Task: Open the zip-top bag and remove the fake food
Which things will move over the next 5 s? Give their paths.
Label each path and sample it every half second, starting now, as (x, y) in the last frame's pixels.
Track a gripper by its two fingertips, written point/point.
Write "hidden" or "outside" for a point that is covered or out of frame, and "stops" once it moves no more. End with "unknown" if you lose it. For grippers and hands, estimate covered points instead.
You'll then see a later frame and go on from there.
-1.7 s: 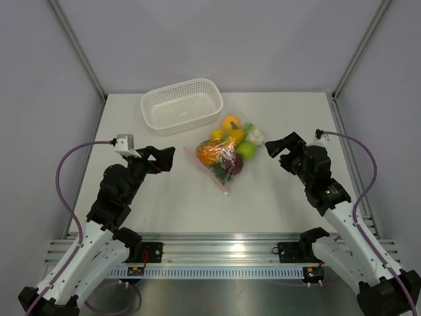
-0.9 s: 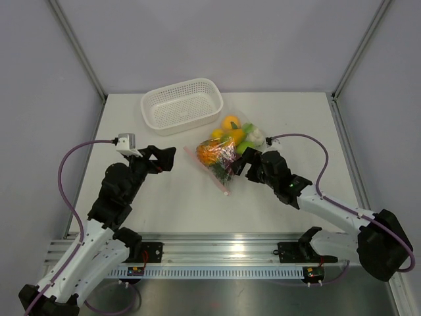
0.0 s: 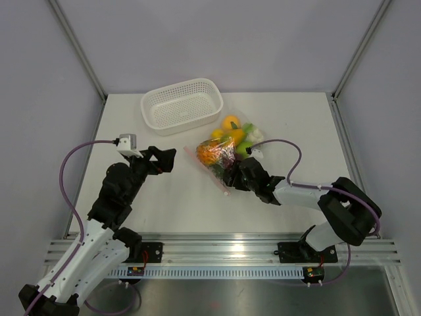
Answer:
robot's left gripper: (154, 150)/(175, 149) (160, 149)/(180, 151) (179, 147)/(197, 158) (208, 161)/(222, 182) (215, 163)/(226, 182) (219, 164)/(224, 173) (223, 165)/(228, 178) (226, 172)/(227, 175) (226, 173)/(226, 173) (222, 168)/(222, 168) (217, 165)/(217, 165)
robot's right gripper: (224, 179)/(234, 181) (229, 176)/(229, 176) (231, 169)/(231, 169) (241, 163)/(241, 163) (241, 165)/(241, 165) (239, 166)/(239, 166) (240, 166)/(240, 166) (239, 167)/(239, 167) (237, 166)/(238, 166) (232, 160)/(245, 161) (235, 157)/(251, 158)

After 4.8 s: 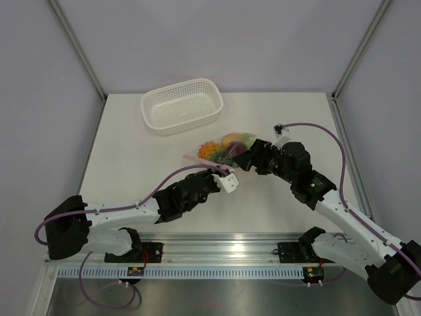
clear zip-top bag of fake food: (224, 151) (223, 153) (223, 154) (224, 155) (224, 157) (224, 157) (224, 158) (223, 159) (221, 162) (218, 165) (218, 168)
robot's left gripper: (219, 167)/(219, 167) (215, 165)/(215, 165) (213, 167)/(213, 167) (211, 166)/(211, 166) (211, 167)/(211, 167) (210, 166)/(210, 166) (210, 166)/(210, 166) (203, 160)/(207, 165) (206, 162)/(213, 173) (208, 163)/(216, 178) (212, 167)/(217, 180)
robot's right gripper: (234, 158)/(249, 160) (237, 162)/(254, 158) (232, 169)/(245, 154) (224, 180)/(235, 160) (219, 179)/(228, 159) (218, 169)/(222, 161) (221, 164)/(221, 164) (220, 163)/(220, 163) (220, 166)/(220, 166) (218, 169)/(218, 169) (217, 176)/(217, 176)

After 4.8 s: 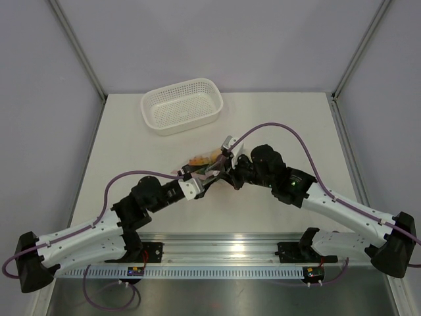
clear zip-top bag of fake food: (218, 168) (218, 169) (218, 169) (218, 169) (220, 168) (223, 170) (227, 171) (230, 172) (237, 172) (242, 172) (247, 172)
robot's left gripper: (210, 166)/(216, 179) (214, 171)/(218, 180) (216, 174)/(218, 179) (219, 174)/(220, 177) (220, 174)/(221, 176) (223, 170)/(224, 172) (224, 168)/(225, 170) (224, 167)/(224, 169) (219, 165)/(220, 167) (216, 162)/(217, 164) (211, 160)/(212, 161)
robot's right gripper: (217, 174)/(217, 174) (216, 176)/(216, 176) (214, 178)/(214, 178) (216, 177)/(216, 177) (218, 177)/(218, 177) (225, 177)/(225, 177) (229, 175)/(229, 175) (237, 171)/(237, 171) (248, 163)/(248, 163) (254, 161)/(254, 161) (263, 159)/(263, 159)

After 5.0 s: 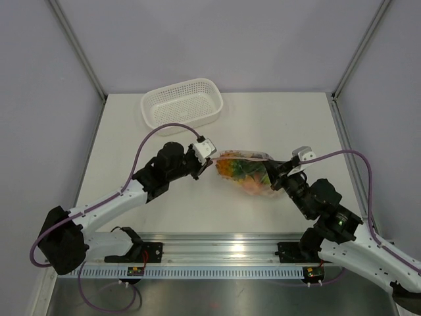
clear zip-top bag of fake food: (247, 172) (252, 174) (250, 178) (246, 182) (243, 185) (243, 186) (239, 186) (232, 186) (221, 184) (217, 178) (213, 172)
robot's left gripper: (211, 160)/(212, 161) (199, 154)/(211, 168) (185, 146)/(203, 164) (187, 144)/(205, 162) (195, 148)/(210, 167) (213, 164)/(217, 175) (214, 168)/(214, 168) (202, 163)/(202, 163) (187, 160)/(187, 160) (179, 158)/(179, 158) (179, 157)/(179, 157)
robot's right gripper: (264, 159)/(264, 159) (265, 157)/(265, 157) (253, 161)/(253, 161) (235, 168)/(235, 168) (228, 178)/(228, 178) (226, 181)/(226, 181) (224, 181)/(224, 181) (215, 187)/(217, 181) (208, 189)/(211, 183) (211, 193)/(214, 187) (219, 203)/(224, 196)

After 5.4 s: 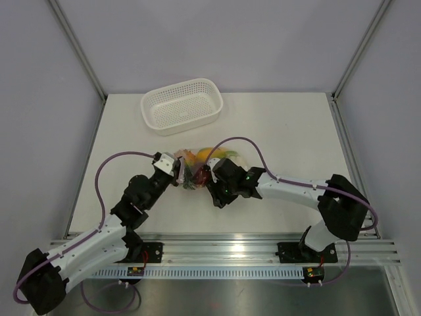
clear zip-top bag of fake food: (210, 167) (210, 163) (212, 162) (215, 161) (217, 161) (218, 160) (219, 159) (220, 155) stops
robot's left gripper: (184, 157)/(184, 157) (194, 161)/(194, 161) (196, 163)/(196, 163) (197, 163)/(197, 163) (199, 165)/(199, 165) (199, 166)/(199, 166) (196, 161)/(196, 161) (193, 156)/(196, 159) (211, 169)/(215, 176) (213, 172)/(217, 180) (212, 165)/(215, 171)
robot's right gripper: (215, 204)/(222, 198) (224, 179)/(233, 175) (206, 179)/(218, 167) (203, 176)/(215, 164) (197, 180)/(208, 167) (203, 171)/(204, 170) (205, 169)/(205, 169) (216, 164)/(216, 164) stops

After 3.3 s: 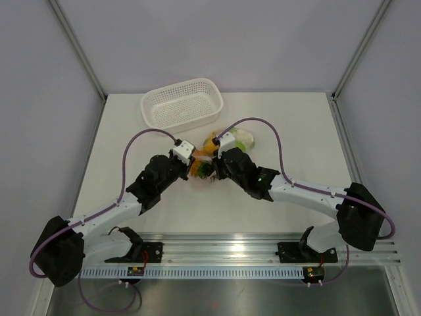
robot's left gripper: (193, 158)/(194, 158) (195, 154)/(201, 161) (215, 174)/(218, 182) (213, 169)/(217, 176) (212, 166)/(215, 171) (214, 169)/(217, 175) (215, 172)/(217, 177) (219, 174)/(219, 174) (203, 165)/(203, 165) (192, 160)/(192, 160) (185, 158)/(185, 158)
robot's right gripper: (213, 163)/(213, 163) (217, 167)/(217, 167) (218, 165)/(218, 165) (217, 167)/(217, 167) (217, 167)/(217, 167) (217, 167)/(217, 167) (217, 167)/(217, 167) (219, 167)/(219, 167) (221, 165)/(221, 165) stops

